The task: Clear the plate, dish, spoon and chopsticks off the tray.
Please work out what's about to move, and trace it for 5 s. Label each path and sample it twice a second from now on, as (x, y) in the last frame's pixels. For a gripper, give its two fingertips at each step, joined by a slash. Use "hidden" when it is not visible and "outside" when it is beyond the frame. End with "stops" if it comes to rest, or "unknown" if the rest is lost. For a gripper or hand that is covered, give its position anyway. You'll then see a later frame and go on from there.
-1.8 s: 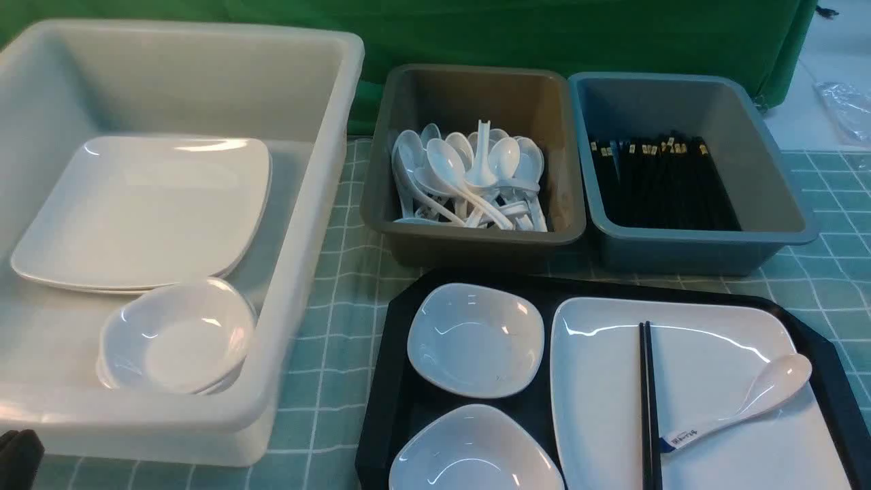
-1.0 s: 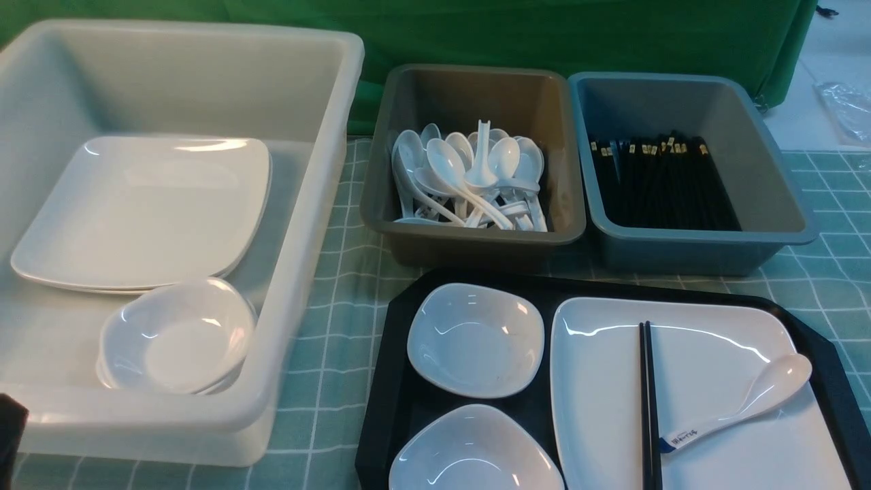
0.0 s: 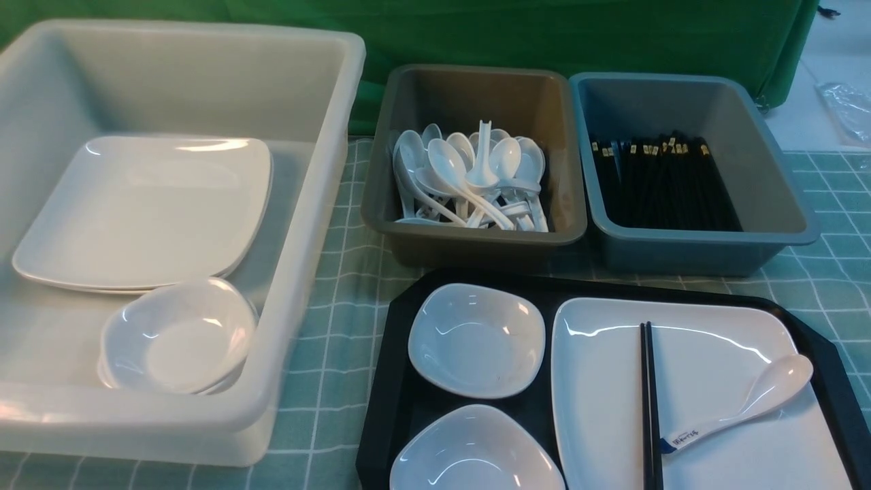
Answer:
pair of black chopsticks: (651, 411) (652, 412) (653, 412) (649, 409) (702, 221) (681, 131) (668, 169) (667, 181) stops
white soup spoon: (749, 402) hidden hidden hidden (765, 415) (765, 415) (765, 415) (765, 415) (761, 421) (718, 395) (597, 191)
robot's left gripper: outside (203, 328)/(203, 328) (232, 324)/(232, 324) (235, 318)/(235, 318) (236, 316)/(237, 317) (251, 327)/(252, 327) (263, 328)/(265, 328) (266, 326)/(267, 326) (269, 316)/(270, 316) stops
robot's right gripper: outside (710, 481)/(761, 472) outside/(697, 484) (656, 487)/(673, 485) (683, 315)/(701, 314) (669, 133)/(684, 135) (705, 197)/(733, 195) (720, 413)/(781, 412) (691, 442)/(758, 450) (694, 444)/(701, 444) (556, 129)/(563, 130)

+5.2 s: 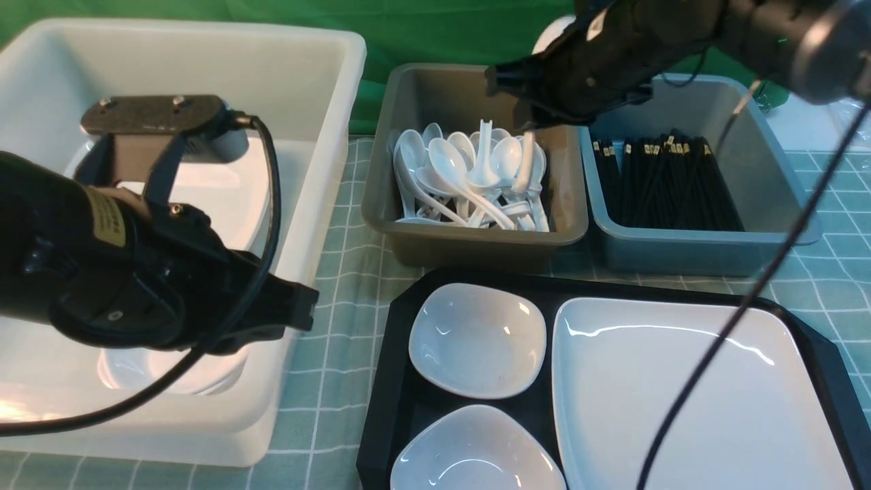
white soup spoon: (542, 93) (510, 177) (536, 174) stops
small white dish: (476, 465) (476, 465) (476, 465) (483, 468) (490, 471) (485, 429) (199, 184) (167, 288) (174, 327) stops
robot's left gripper: (272, 316)/(273, 316) (372, 385)/(373, 386) (432, 404)/(445, 413) (425, 420)/(470, 451) (431, 465)/(445, 473) (433, 401)/(435, 401) (119, 179)/(122, 178) (90, 301)/(93, 300) (32, 300)/(95, 283) (304, 230)/(307, 230) (500, 362)/(527, 392)
robot's right gripper: (515, 119)/(528, 119) (618, 100)/(632, 96) (808, 170)/(811, 169) outside outside outside outside outside outside outside outside

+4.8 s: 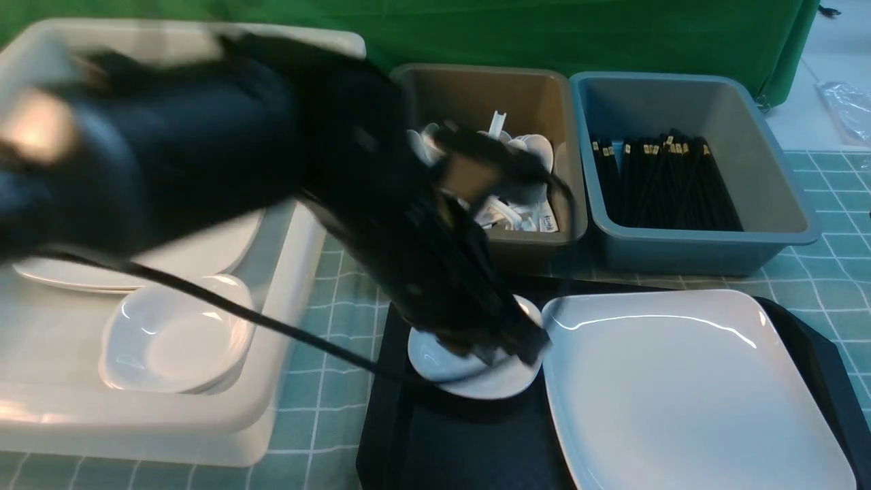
small white dish: (476, 340) (476, 340) (475, 329) (449, 347) (431, 250) (161, 195) (184, 329) (178, 329) stops
large white square plate: (689, 397) (689, 397) (686, 396) (661, 384) stops
black serving tray: (612, 406) (612, 406) (612, 406) (593, 402) stops
robot's left gripper: (475, 328)/(484, 333) (493, 363)/(533, 415) (494, 374)/(508, 393) (488, 368)/(491, 371) (493, 274)/(495, 275) (188, 157)/(191, 158) (204, 286)/(213, 287) (160, 188)/(227, 204) (475, 311)/(476, 311) (521, 442)/(570, 451) (529, 428)/(586, 432)

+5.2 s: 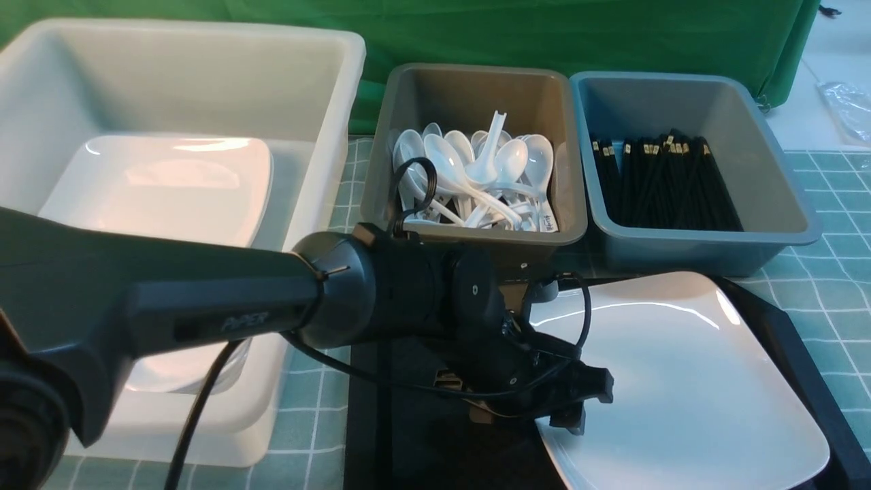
large white square plate: (661, 384) (663, 384) (664, 384) (664, 384) (664, 384) (656, 388) (617, 409) (577, 430) (517, 411) (528, 415) (528, 415)
robot's left gripper: (535, 424)/(581, 427) (505, 371)/(545, 378) (505, 328)/(550, 340) (529, 314)/(530, 314) (486, 294)/(517, 300) (495, 311)/(547, 320) (510, 334)/(523, 334) (444, 355)/(457, 359) (390, 333)/(403, 336) (380, 313)/(424, 325) (427, 272)/(430, 273)
robot's right gripper: outside outside outside (846, 384)/(848, 383) outside outside outside outside outside (701, 332)/(743, 336) (610, 325)/(649, 324)

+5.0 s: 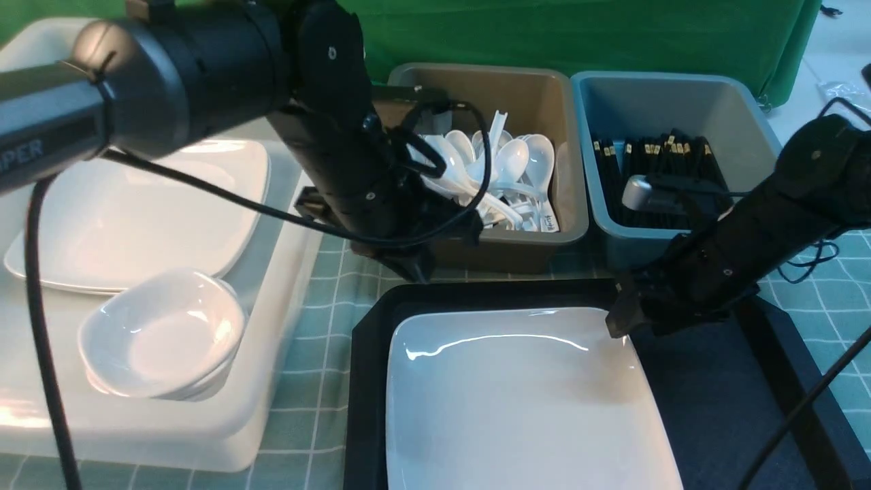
large white square plate: (528, 415) (528, 415) (521, 416) (540, 388) (563, 354) (520, 219) (374, 179) (228, 140) (144, 119) (153, 127) (163, 146)
robot's left gripper: (427, 272)/(430, 273) (466, 210)/(467, 211) (355, 137)/(356, 138) (277, 115)/(278, 115) (200, 109)/(202, 109) (73, 146)/(75, 146) (33, 109)/(35, 108) outside outside outside outside
robot's right gripper: (610, 325)/(649, 324) (593, 330)/(632, 327) (586, 336)/(606, 333) (618, 262)/(623, 261) (640, 221)/(645, 220) (630, 76)/(635, 75) outside outside (263, 26)/(268, 27) (262, 36)/(267, 35) (267, 68)/(273, 68)

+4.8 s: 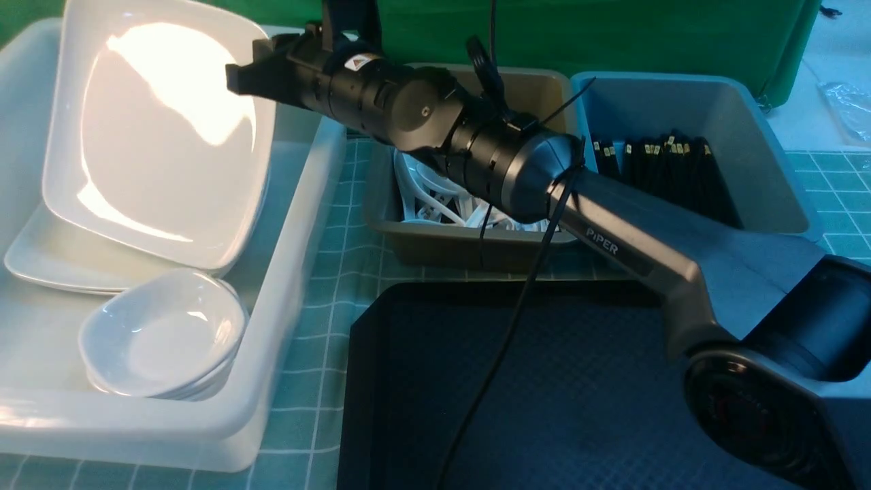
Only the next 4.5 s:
large white square plate: (159, 132) (169, 168) (174, 197) (159, 200) (145, 203) (136, 206) stops
robot's left gripper: outside outside outside outside (99, 150)/(100, 150) (107, 137)/(109, 136) (203, 202)/(204, 202) (247, 212)/(247, 212) (251, 205)/(251, 205) (236, 154)/(236, 154)
robot's right gripper: (264, 45)/(270, 45) (266, 69)/(273, 69) (255, 70)/(281, 68) (292, 30)/(297, 28) outside outside outside outside outside outside

